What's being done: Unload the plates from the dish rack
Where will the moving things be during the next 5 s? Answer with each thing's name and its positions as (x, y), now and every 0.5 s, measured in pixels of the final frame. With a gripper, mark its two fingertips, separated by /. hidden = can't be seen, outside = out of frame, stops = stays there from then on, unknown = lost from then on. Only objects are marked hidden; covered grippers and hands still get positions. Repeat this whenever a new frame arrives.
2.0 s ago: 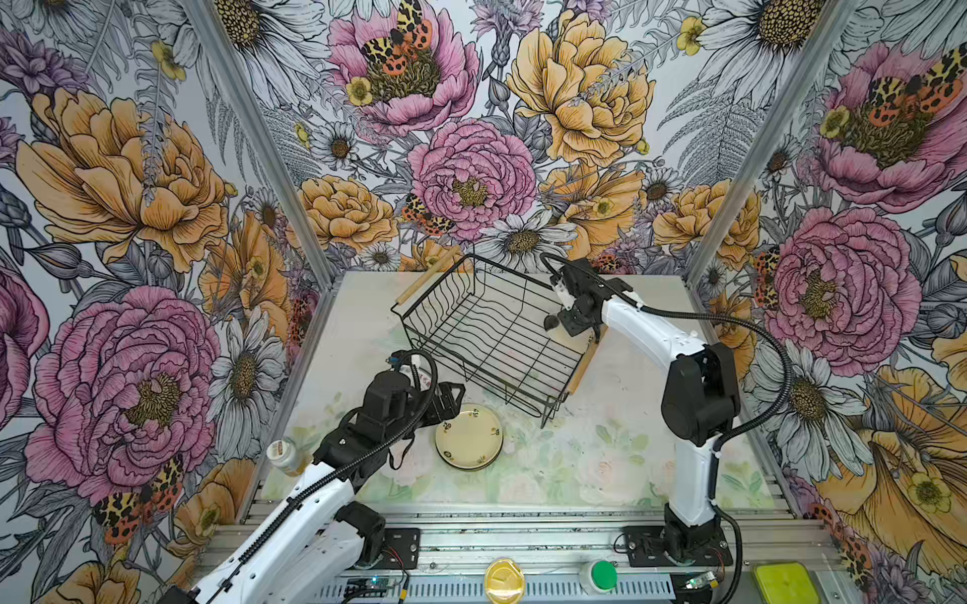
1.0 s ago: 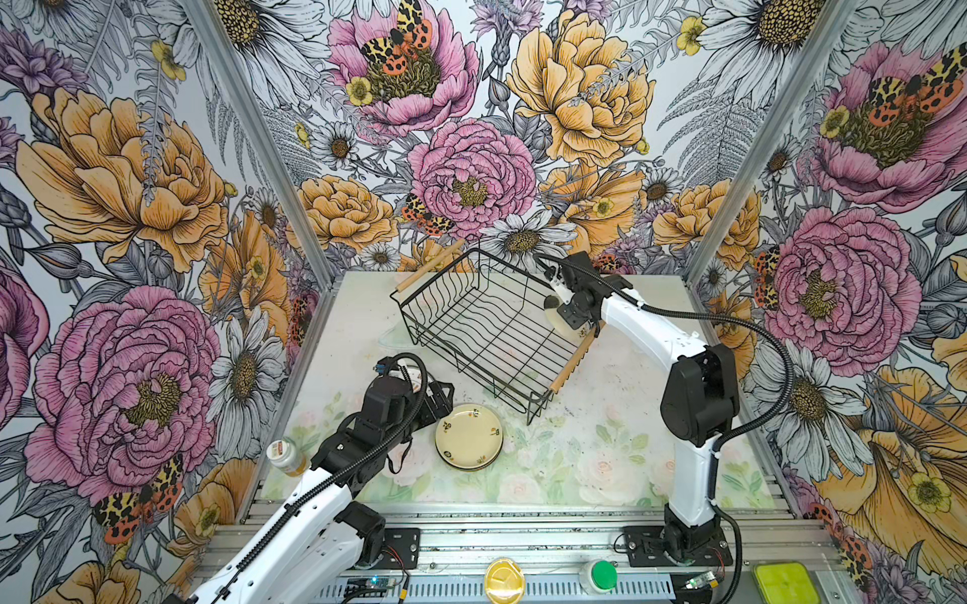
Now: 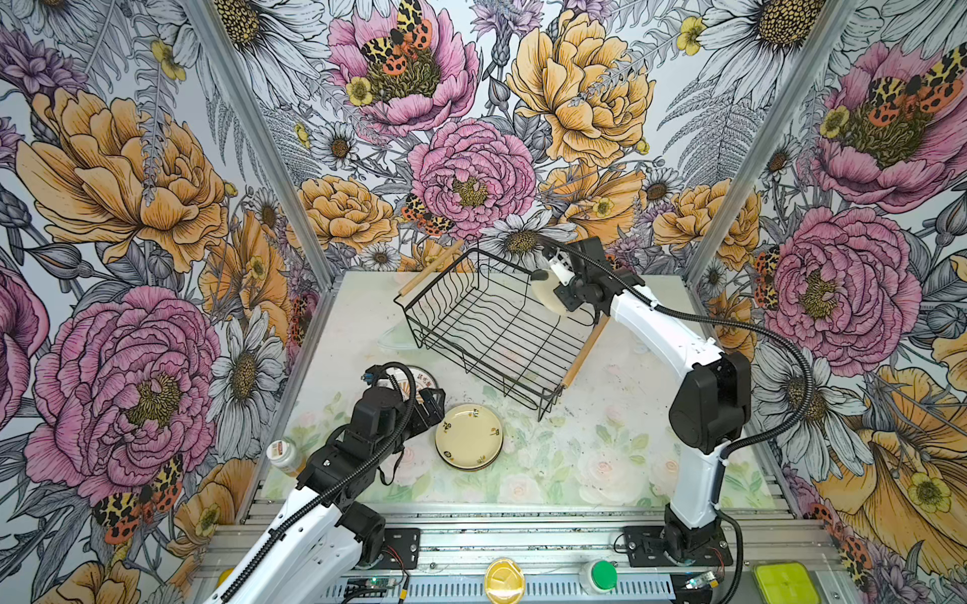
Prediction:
cream plate with dark patch: (553, 291) (541, 284) (527, 327) (522, 351) (512, 355) (503, 359) (494, 361) (487, 360) (476, 368) (459, 392) (447, 415)
robot's left gripper: (410, 409)/(443, 393) (408, 407)/(440, 393) (424, 403)/(451, 395) (452, 399)/(475, 396) (464, 387)/(484, 384) (475, 374)/(483, 374) (478, 372)/(480, 371) (472, 376)/(474, 376) (457, 377)/(459, 375) (437, 403)/(439, 401) (426, 426)/(429, 424)
robot's right gripper: (567, 286)/(569, 284) (558, 274)/(561, 273) (552, 342)/(554, 342) (543, 361)/(544, 362) (523, 371)/(524, 372) (516, 373)/(518, 375) (513, 372)/(516, 375) (507, 366)/(524, 374) (530, 331)/(561, 319) (590, 304)/(638, 287) (607, 325)/(656, 311)

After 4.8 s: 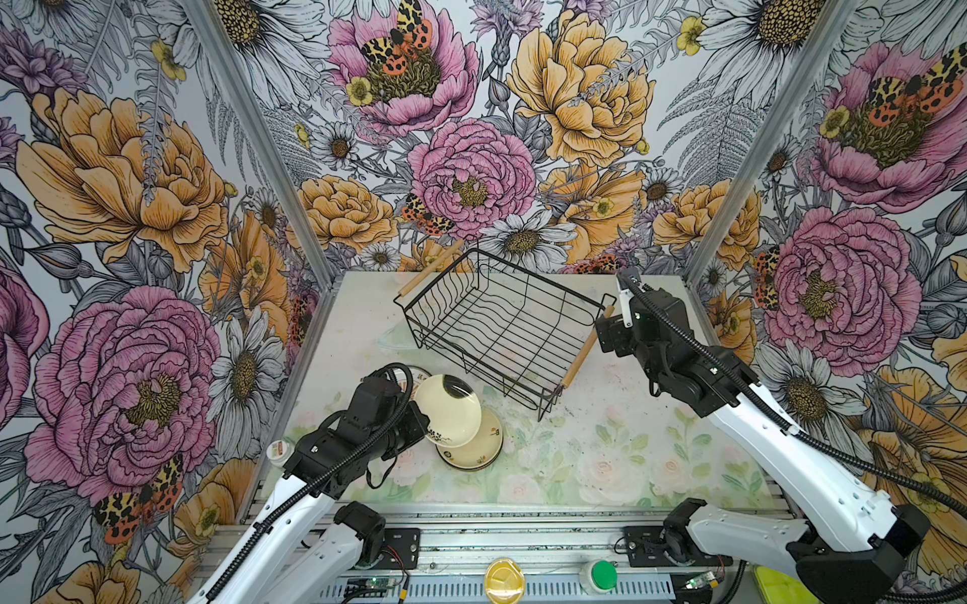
cream plate with dark patch: (446, 409) (449, 427) (442, 433) (443, 435) (457, 435) (467, 434) stops
robot's left gripper: (426, 421)/(428, 420) (428, 436)/(431, 435) (423, 441)/(426, 440) (422, 445)/(425, 443) (426, 443)/(432, 440) (426, 446)/(433, 442) (414, 438)/(433, 427) (399, 400)/(428, 386) (373, 359)/(411, 340) (351, 347)/(395, 336) (363, 360)/(405, 356)
robot's right gripper: (604, 317)/(653, 303) (607, 331)/(655, 319) (602, 338)/(649, 326) (596, 342)/(641, 330) (593, 344)/(638, 332) (592, 346)/(636, 334) (597, 358)/(642, 350) (623, 362)/(669, 365) (683, 338)/(733, 361) (676, 329)/(726, 342) (657, 346)/(702, 358)

